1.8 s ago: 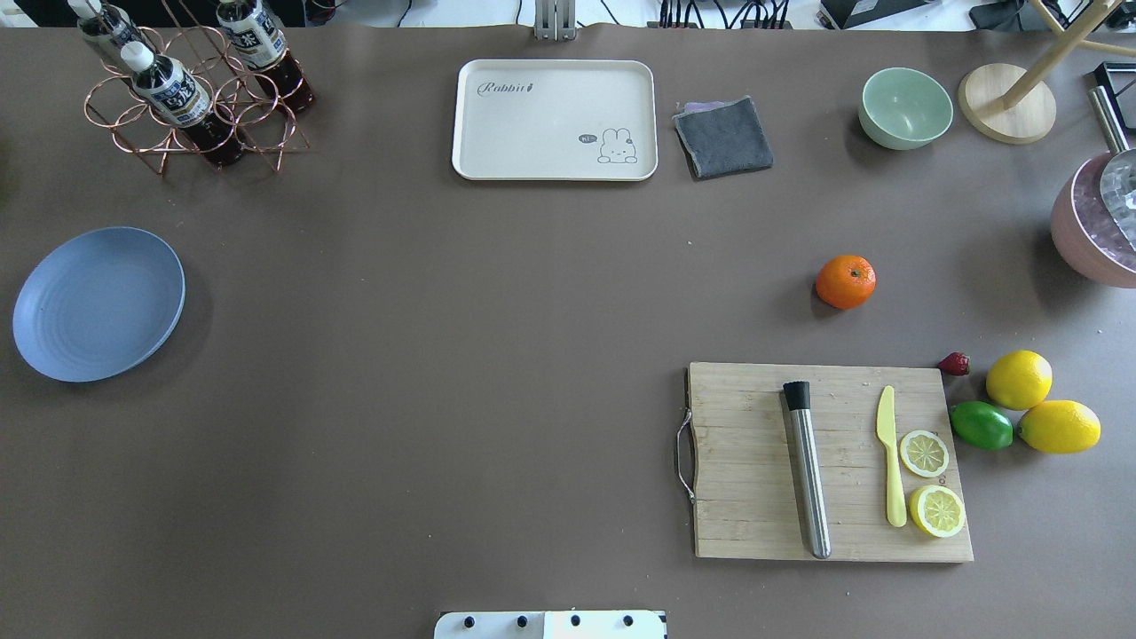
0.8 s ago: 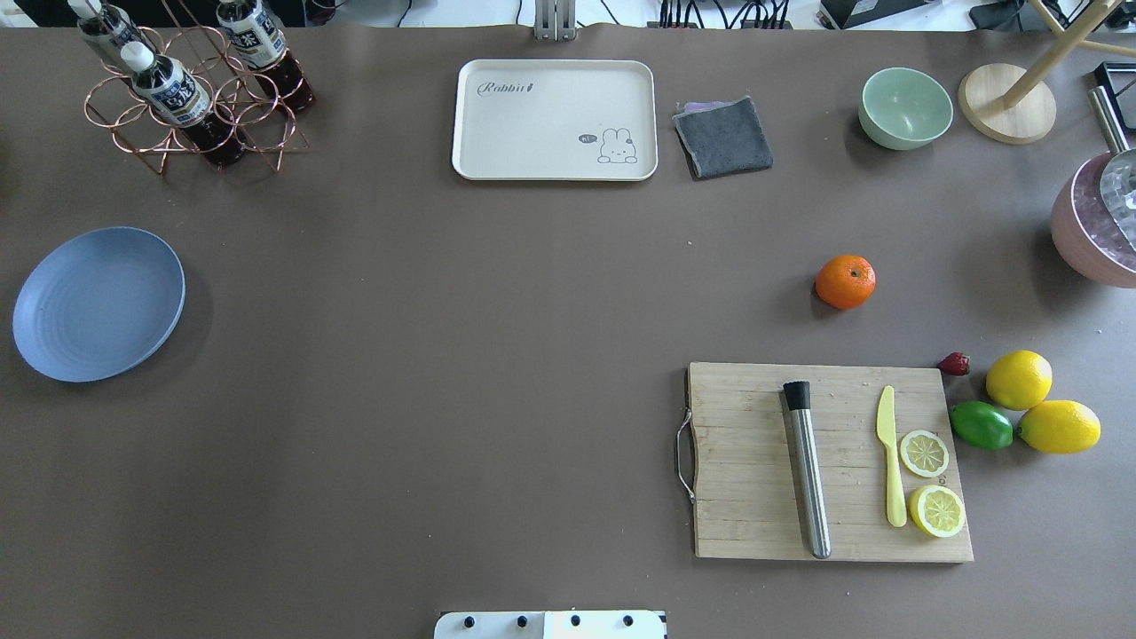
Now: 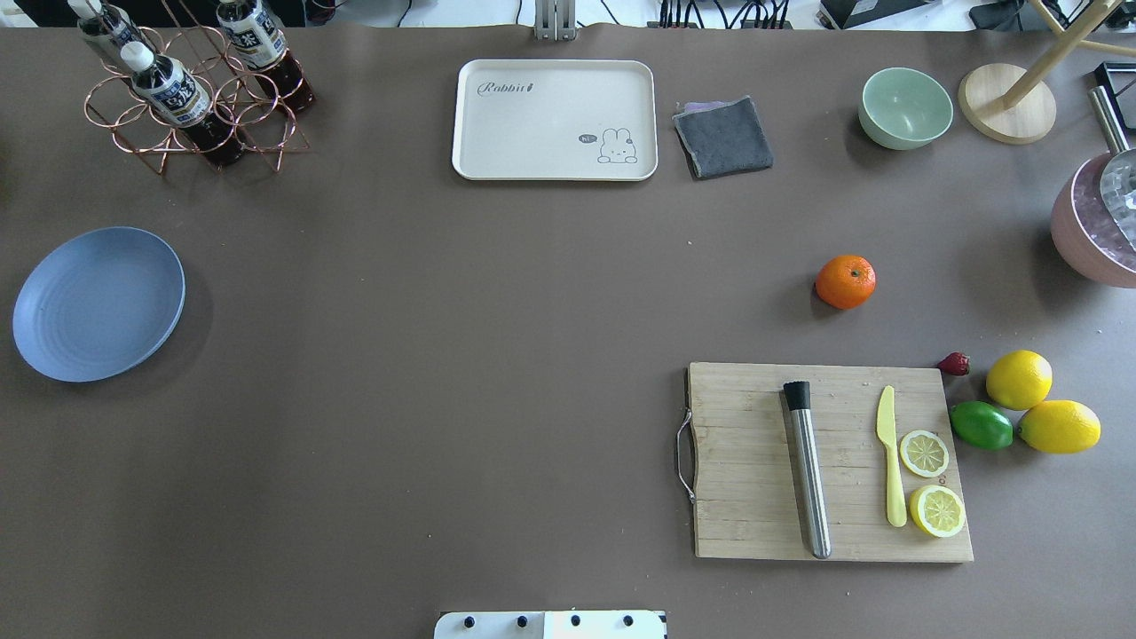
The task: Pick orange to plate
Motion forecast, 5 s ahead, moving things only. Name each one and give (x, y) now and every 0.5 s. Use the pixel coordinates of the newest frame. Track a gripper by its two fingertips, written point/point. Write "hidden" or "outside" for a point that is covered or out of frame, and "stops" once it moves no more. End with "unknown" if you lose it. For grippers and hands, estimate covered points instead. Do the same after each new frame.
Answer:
blue plate: (99, 304) (99, 304) (99, 304) (99, 304) (99, 304) (99, 304) (102, 307) (105, 311) (108, 314) (223, 277) (435, 289)
robot's left gripper: outside outside outside outside outside outside/(25, 302) outside/(49, 306) (21, 306)/(48, 309) (58, 295)/(61, 295) (202, 279)/(204, 278) (376, 314)/(379, 313)
robot's right gripper: outside outside outside outside outside outside outside outside outside (1100, 218)/outside (983, 227)/(1043, 215)

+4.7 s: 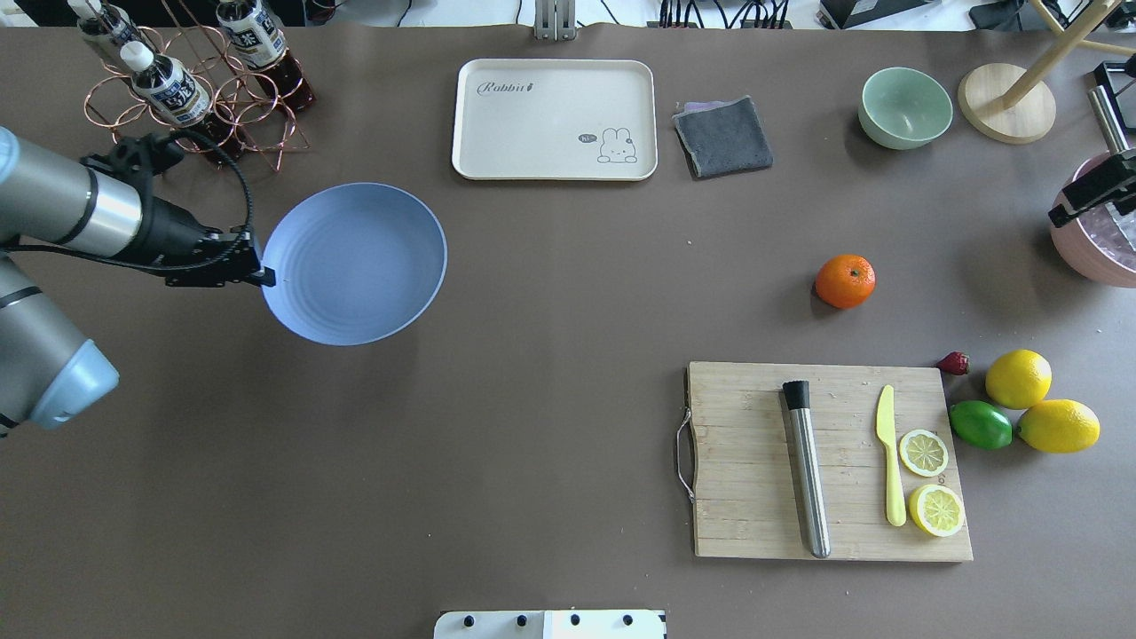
blue plate: (353, 264) (484, 305) (550, 336) stops
orange: (845, 282) (845, 282) (845, 282) (845, 282) (845, 282) (836, 276) (729, 290) (590, 343) (563, 352) stops
robot's left gripper: (288, 284)/(291, 284) (418, 334)/(420, 333) (466, 352)/(468, 351) (467, 354)/(469, 353) (461, 358)/(476, 353) (443, 362)/(491, 347) (390, 318)/(443, 304) (264, 270)/(320, 261) (231, 268)/(287, 259) (223, 261)/(278, 251) (130, 224)/(186, 216)
robot's right gripper: (1046, 222)/(1105, 210) (942, 234)/(1002, 221) (865, 249)/(922, 239) (827, 263)/(883, 252) (824, 280)/(880, 268) (814, 283)/(860, 276) (738, 265)/(790, 266) (565, 331)/(618, 348) (542, 341)/(591, 361) (535, 338)/(596, 361) (643, 268)/(707, 291)

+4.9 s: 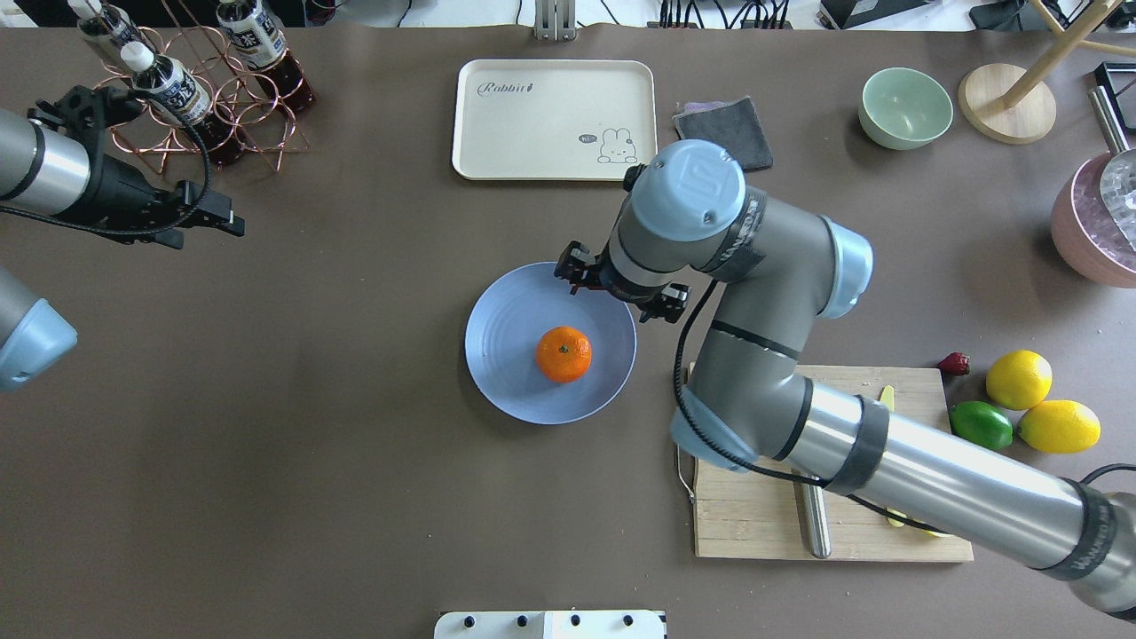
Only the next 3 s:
robot's left gripper: (179, 239)/(235, 228) outside/(57, 194) outside outside outside outside outside
robot's right gripper: (585, 289)/(648, 314) (817, 241)/(885, 254) (1076, 243)/outside outside outside outside outside

